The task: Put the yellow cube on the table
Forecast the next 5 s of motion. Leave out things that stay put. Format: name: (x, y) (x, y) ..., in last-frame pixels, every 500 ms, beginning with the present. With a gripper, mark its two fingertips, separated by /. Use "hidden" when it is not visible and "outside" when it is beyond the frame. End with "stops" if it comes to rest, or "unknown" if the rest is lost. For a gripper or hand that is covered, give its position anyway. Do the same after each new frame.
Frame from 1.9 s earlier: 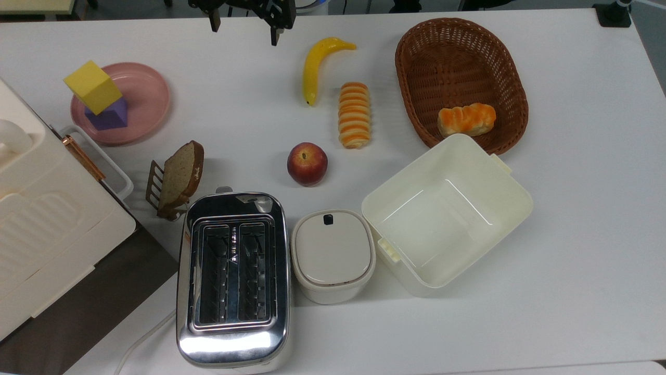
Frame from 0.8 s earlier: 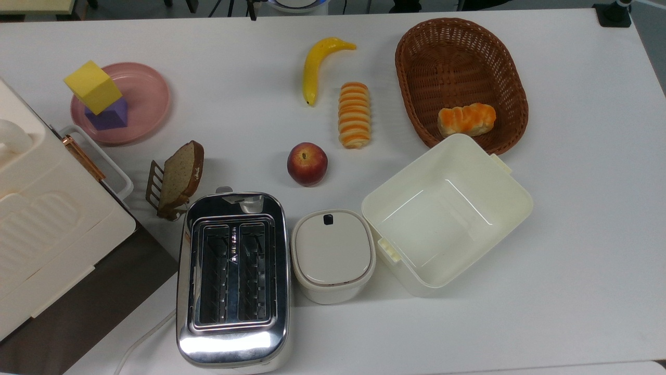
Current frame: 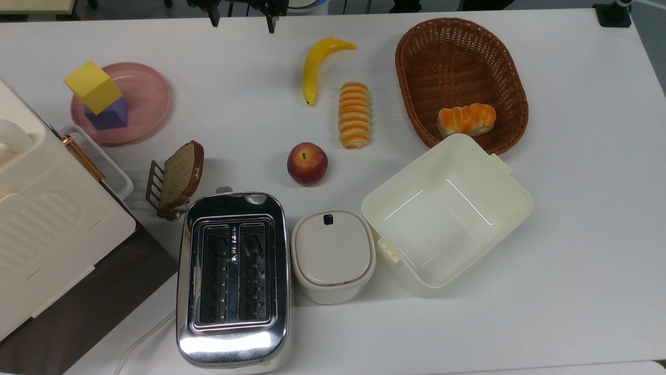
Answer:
robot gripper: (215, 26)/(272, 32) (212, 16)/(269, 22) (210, 11)/(267, 18) (188, 9)/(244, 18) (135, 14)/(184, 32) (91, 32)/(123, 56) (66, 50)/(89, 78) (73, 64)/(96, 90) (72, 65)/(96, 91) (69, 66)/(94, 92) (66, 63)/(91, 90)

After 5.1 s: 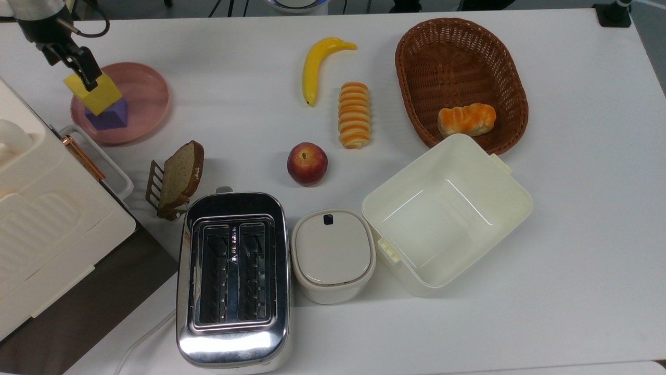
yellow cube: (93, 89) (93, 87) (93, 87) (92, 87) (92, 88) (91, 89) (91, 89) (106, 90) (172, 96) (238, 103) (248, 107)
robot gripper: (66, 63)/(91, 90) (75, 69)/(104, 96) (78, 71)/(109, 97) (77, 70)/(108, 96) (77, 71)/(109, 97) (79, 73)/(110, 99) (81, 78)/(105, 99) (96, 79)/(119, 98) (158, 85)/(188, 102) (222, 96)/(255, 108) (232, 101)/(267, 112)

